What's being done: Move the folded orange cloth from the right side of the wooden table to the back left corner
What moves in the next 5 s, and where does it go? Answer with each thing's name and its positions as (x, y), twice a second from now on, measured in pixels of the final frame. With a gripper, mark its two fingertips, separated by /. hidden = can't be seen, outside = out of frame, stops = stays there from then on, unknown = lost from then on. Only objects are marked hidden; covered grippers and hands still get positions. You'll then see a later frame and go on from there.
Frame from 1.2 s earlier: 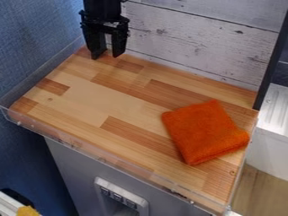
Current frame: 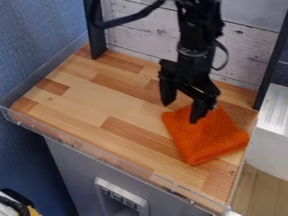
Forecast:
folded orange cloth: (204, 132) (204, 132) (204, 132) (204, 132) (205, 132) (197, 128) (155, 108) (126, 91) (110, 80) (100, 74) (98, 74)
black robot gripper: (166, 106)/(193, 123) (180, 112)/(202, 126) (195, 118)/(210, 129) (201, 128)/(212, 135) (201, 139)/(208, 144) (193, 144)/(198, 147) (153, 120)/(157, 122) (124, 101)/(128, 103) (107, 89)/(111, 90) (97, 83)/(104, 84) (90, 81)/(105, 85)

